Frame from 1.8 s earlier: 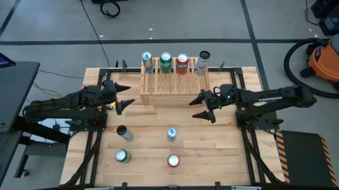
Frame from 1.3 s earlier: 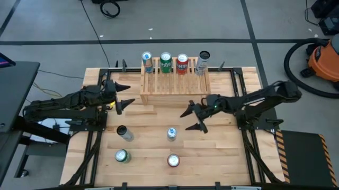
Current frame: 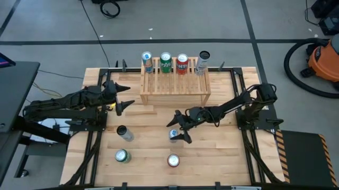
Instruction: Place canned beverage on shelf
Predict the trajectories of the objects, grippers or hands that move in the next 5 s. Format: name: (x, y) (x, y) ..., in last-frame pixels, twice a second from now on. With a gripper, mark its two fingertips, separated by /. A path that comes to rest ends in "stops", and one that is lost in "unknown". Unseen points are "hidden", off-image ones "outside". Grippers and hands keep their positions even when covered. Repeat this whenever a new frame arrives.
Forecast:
slim blue and silver can: (173, 136) (173, 134) (173, 133) (170, 128) (162, 119) (155, 95) (152, 82) (146, 83) (146, 82) stops
robot's right gripper: (170, 139)/(166, 127) (171, 139)/(170, 126) (171, 137)/(170, 125) (170, 134)/(169, 126) (160, 125)/(160, 116) (152, 98)/(152, 89) (149, 82)/(150, 73) (141, 84)/(142, 76) (143, 83)/(144, 75) (144, 83)/(145, 73) (144, 83)/(145, 71)

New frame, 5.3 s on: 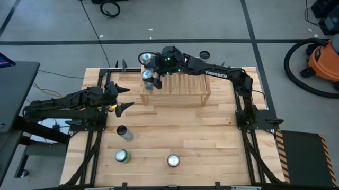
robot's left gripper: (130, 90)/(134, 103) (130, 90)/(134, 103) (130, 90)/(134, 103) (130, 90)/(134, 103) (130, 90)/(134, 103) (131, 89)/(135, 102) (129, 96)/(134, 106) (129, 96)/(134, 106) (131, 92)/(135, 102) (131, 97)/(133, 110) (129, 111)/(129, 124)
robot's right gripper: (143, 80)/(144, 67) (144, 75)/(145, 62) (152, 85)/(153, 72) (156, 86)/(157, 72) (157, 87)/(157, 72) stops

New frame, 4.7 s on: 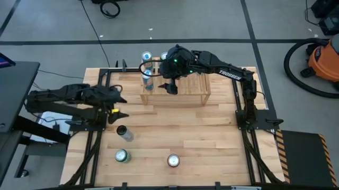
green soda can: (123, 156) (123, 156) (123, 156) (123, 156) hidden hidden hidden hidden hidden (149, 123) (150, 121)
robot's left gripper: (128, 102)/(129, 115) (127, 119)/(127, 133) (121, 136)/(124, 150) (118, 147)/(122, 161) (119, 150)/(124, 164) (121, 151)/(127, 164) (122, 153)/(127, 165) (121, 152)/(124, 163) (127, 147)/(130, 160) (140, 125)/(141, 138) (146, 111)/(147, 124)
robot's right gripper: (158, 87)/(158, 73) (159, 88)/(159, 73) (159, 88)/(159, 73) (160, 93)/(161, 79) (159, 101)/(160, 87) (159, 110)/(159, 95) (160, 114)/(160, 98) (162, 120)/(163, 103) (169, 116)/(172, 98) (183, 106)/(187, 88) (197, 94)/(202, 77)

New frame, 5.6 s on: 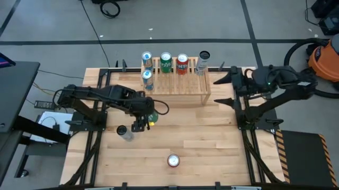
green soda can: (151, 116) (157, 112) (163, 113) (168, 114) (171, 116) (172, 117) (173, 116) (173, 116) (174, 116) (173, 113) (176, 104)
robot's left gripper: (147, 109)/(147, 122) (153, 105)/(152, 118) (160, 106)/(158, 119) (168, 106)/(166, 119) (169, 108)/(167, 121) (171, 108)/(169, 121) (171, 107)/(169, 122) (172, 107)/(170, 122) (175, 106)/(173, 121) (176, 102)/(175, 117) (174, 91)/(175, 105)
robot's right gripper: (214, 101)/(213, 84) (194, 117)/(193, 100) (175, 119)/(175, 104) (172, 122)/(170, 107) (170, 125)/(168, 110) (170, 126)/(167, 112) (170, 125)/(167, 113) (170, 124)/(167, 112) (170, 125)/(168, 112) (171, 121)/(170, 109) (174, 111)/(176, 100)

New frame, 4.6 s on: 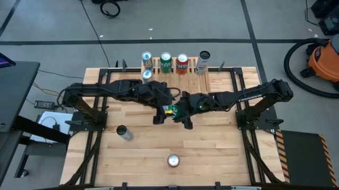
green soda can: (173, 112) (176, 102) (178, 88) (173, 84) (166, 84) (165, 83) (164, 82) (164, 81) stops
robot's left gripper: (175, 100)/(174, 115) (175, 89)/(176, 103) (178, 83)/(180, 97) (164, 79)/(165, 94) (153, 80)/(154, 94) (150, 79)/(152, 93) stops
robot's right gripper: (172, 120)/(172, 108) (176, 109)/(177, 98) (177, 95)/(180, 84) (169, 89)/(173, 79) (160, 88)/(164, 77) (159, 83)/(166, 74) (157, 83)/(164, 74) (157, 82)/(164, 73) (157, 82)/(165, 72) (157, 81)/(167, 70) (160, 75)/(171, 64)

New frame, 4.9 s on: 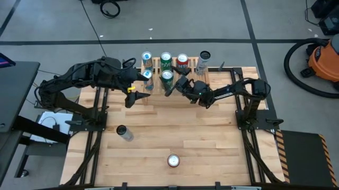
red soda can: (173, 160) (173, 160) (173, 160) (173, 160) (173, 160) (173, 160) (173, 160) (173, 160) (173, 160) (172, 158) (174, 147)
robot's left gripper: (149, 80)/(150, 95) (148, 81)/(150, 95) (146, 83)/(148, 97) (145, 84)/(148, 96) (143, 86)/(148, 96) (149, 99)/(152, 110) (150, 112)/(152, 126) (152, 121)/(154, 134) (156, 120)/(158, 132) stops
robot's right gripper: (159, 77)/(170, 65) (164, 77)/(175, 64) (177, 103)/(185, 85) (183, 126)/(186, 107) (188, 140)/(186, 120) (194, 170)/(186, 151) (181, 172)/(176, 154) (175, 170)/(173, 153) (174, 170)/(171, 154) (171, 165)/(170, 152) (172, 163)/(170, 150)

